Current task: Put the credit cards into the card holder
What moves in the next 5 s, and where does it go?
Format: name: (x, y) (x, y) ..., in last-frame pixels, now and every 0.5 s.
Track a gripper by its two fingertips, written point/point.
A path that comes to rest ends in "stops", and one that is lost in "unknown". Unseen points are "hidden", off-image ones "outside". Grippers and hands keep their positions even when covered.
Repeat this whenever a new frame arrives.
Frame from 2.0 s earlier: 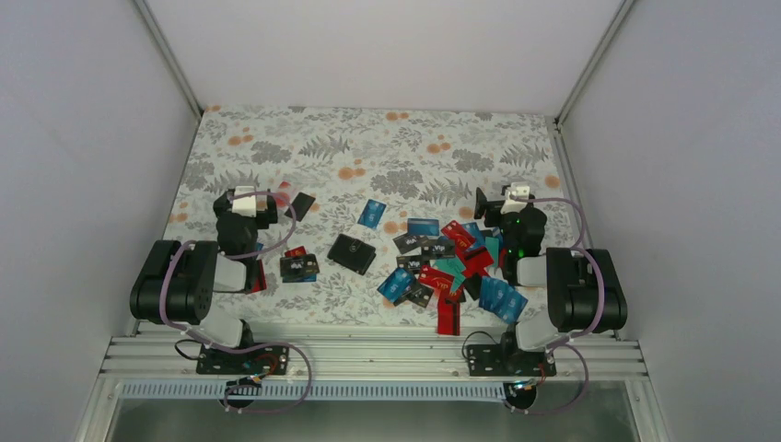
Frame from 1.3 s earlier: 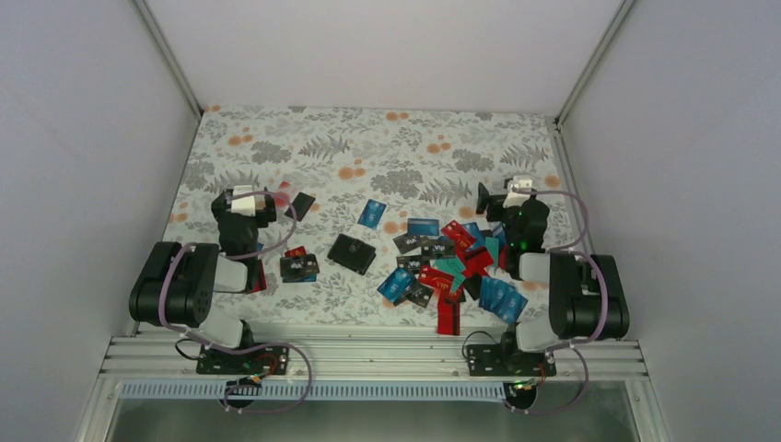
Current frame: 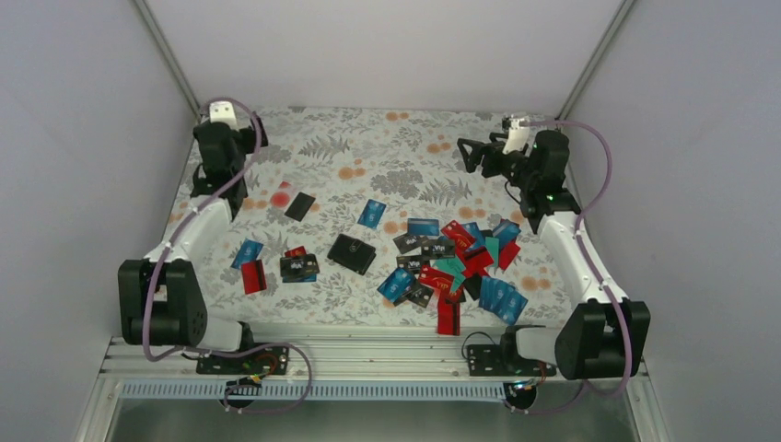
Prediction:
robot's left gripper: (212, 120)/(254, 114) (254, 198)/(283, 184) (305, 246)/(321, 239) (325, 273)/(333, 270) (335, 257)/(341, 255) (330, 254)/(341, 252) (337, 255)/(347, 253) (340, 255)/(349, 254) (340, 255)/(349, 254) (345, 251)/(354, 250) (352, 249)/(354, 249)
robot's right gripper: (459, 141)/(490, 135) (432, 148)/(454, 153) (373, 224)/(390, 223) (364, 249)/(374, 248) (367, 270)/(380, 268) (360, 245)/(377, 243) (356, 252)/(373, 250) (357, 252)/(371, 250) (359, 252)/(368, 250) (364, 253)/(371, 253) (366, 252)/(371, 252)

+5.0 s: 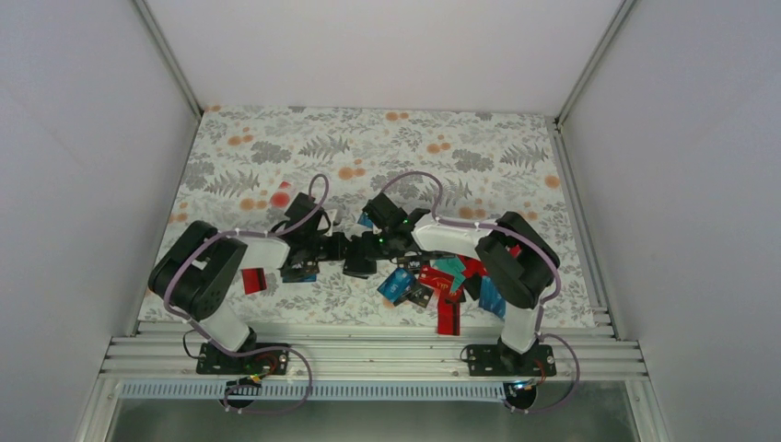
black card holder: (360, 256) (349, 260) (345, 263) (344, 263) (342, 265) (342, 266) (344, 253) stops
robot's left gripper: (352, 249)/(354, 249) (340, 253)/(342, 252) (336, 254)/(337, 254) (338, 252)/(340, 252) (337, 253)/(338, 253) (336, 255)/(337, 255) (339, 237)/(340, 237) stops
robot's right gripper: (366, 252)/(371, 252) (387, 247)/(400, 246) (356, 244)/(368, 243) (347, 258)/(357, 258) (346, 262)/(353, 262) (348, 267)/(350, 267) (364, 277)/(366, 277) (352, 250)/(363, 249) (347, 257)/(361, 257) (346, 252)/(360, 252) (342, 240)/(356, 240)

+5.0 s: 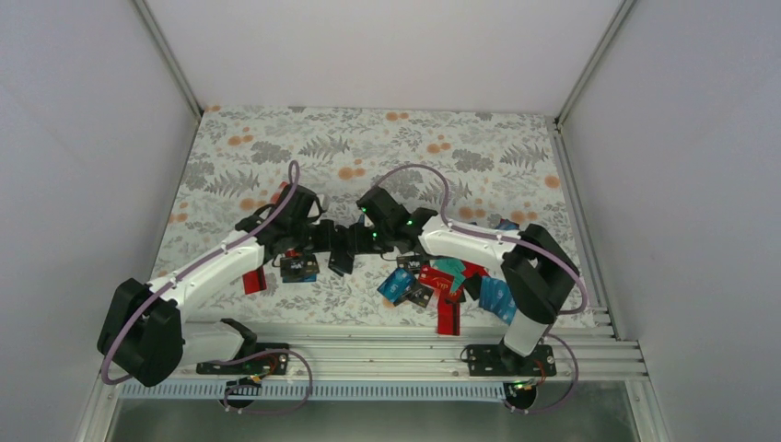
black card holder: (342, 249) (340, 249) (340, 256) (342, 259) (343, 263) (345, 266) (348, 269) (348, 266) (350, 263) (359, 261) (366, 261)
robot's left gripper: (338, 239)/(340, 239) (339, 238)/(341, 238) (340, 246)/(341, 246) (339, 248)/(341, 248) (333, 256)/(348, 250) (317, 268)/(337, 262) (322, 264)/(331, 262) (334, 257)/(341, 255) (342, 251)/(348, 250) (350, 244)/(352, 244) (335, 249)/(356, 248)
robot's right gripper: (344, 243)/(357, 244) (345, 251)/(358, 252) (347, 261)/(360, 262) (349, 261)/(361, 261) (368, 268)/(382, 267) (346, 266)/(361, 263) (346, 268)/(359, 264) (354, 266)/(359, 265) (359, 264)/(362, 264) (380, 267)/(381, 267) (395, 276)/(404, 276)

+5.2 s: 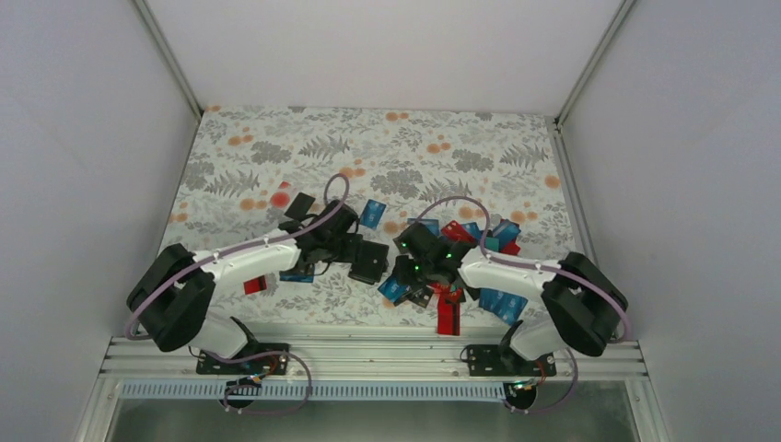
black card holder: (369, 261) (375, 265) (381, 269) (386, 272) (382, 268) (376, 264) (367, 253) (364, 250) (350, 252) (339, 255) (339, 256)
robot's left gripper: (339, 248)/(362, 249) (357, 270)/(379, 278) (354, 266)/(382, 278) (356, 269)/(384, 282) (361, 271)/(377, 279) (372, 264)/(375, 265) (358, 257)/(360, 258) (352, 257)/(355, 257) (335, 262)/(337, 262) (304, 275)/(319, 269) (300, 255)/(322, 249)
robot's right gripper: (394, 272)/(407, 272) (409, 248)/(423, 249) (411, 250)/(425, 252) (414, 251)/(427, 253) (414, 248)/(426, 250) (404, 245)/(415, 246) (384, 247)/(393, 248) (360, 245)/(367, 246) (373, 251)/(380, 252) stops

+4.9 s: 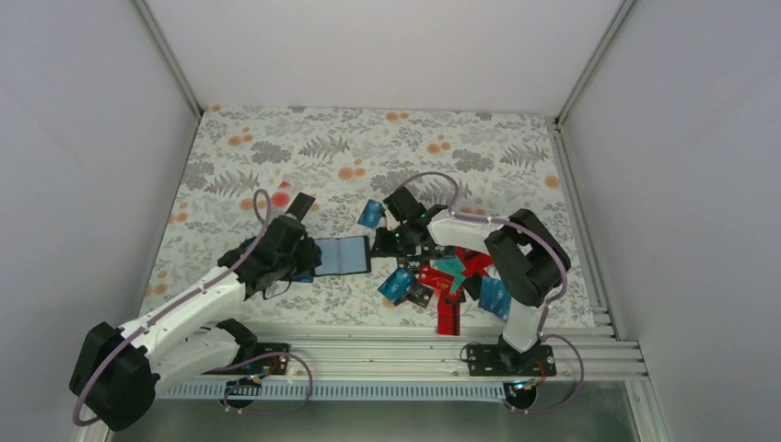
black card holder: (339, 256) (339, 256) (340, 256) (345, 250) (346, 250) (348, 248) (362, 247) (382, 251) (394, 253) (394, 253) (385, 253)
robot's left gripper: (298, 258)/(319, 250) (310, 265)/(333, 261) (314, 266)/(335, 263) (319, 261)/(338, 259) (329, 259)/(337, 258) (337, 251)/(338, 251) (350, 248)/(353, 249) (358, 249)/(374, 255) (378, 252)/(392, 256) (398, 249)/(409, 253) (396, 258)/(407, 262)
robot's right gripper: (372, 252)/(380, 252) (366, 244)/(373, 244) (352, 244)/(359, 244) (359, 252)/(365, 252) (361, 254)/(365, 254) (364, 253)/(369, 252) (397, 241)/(405, 242) (419, 235)/(427, 236) (418, 239)/(426, 240) (417, 249)/(423, 250) (408, 249)/(413, 250)

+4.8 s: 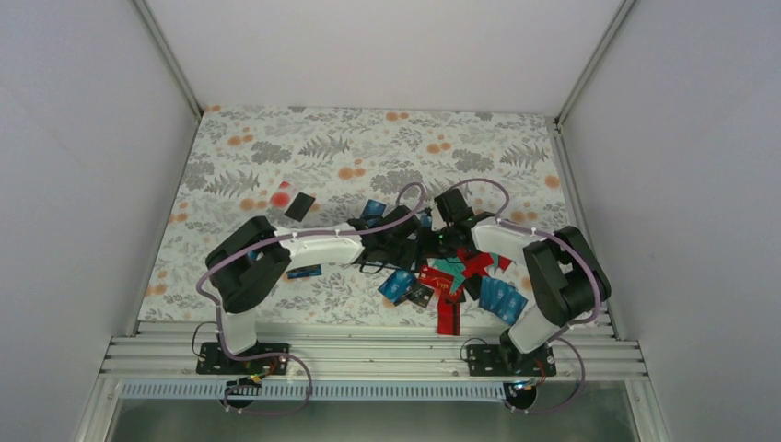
black card holder: (393, 253) (367, 253) stops
black credit card: (412, 264) (400, 257) stops
black credit card: (434, 248) (410, 243) (405, 242) (405, 242) (405, 242) hidden (405, 242) stops
teal credit card: (451, 267) (447, 261) (447, 260) (447, 260) (447, 260) (447, 260) (447, 260) (447, 259) (447, 259) (447, 258) (435, 259)
robot's left gripper: (404, 252)/(415, 257) (366, 258)/(378, 260) (334, 246)/(356, 247) (307, 248)/(332, 247) (379, 262)/(398, 268) (426, 251)/(442, 258) (465, 239)/(472, 244) (470, 246)/(475, 249) stops
robot's right gripper: (414, 250)/(419, 251) (385, 244)/(389, 244) (390, 233)/(397, 233) (404, 238)/(417, 238) (433, 273)/(451, 277) (461, 266)/(480, 277) (480, 257)/(492, 272) (477, 256)/(487, 270) (477, 256)/(483, 266) (479, 254)/(483, 261) (481, 254)/(482, 255)

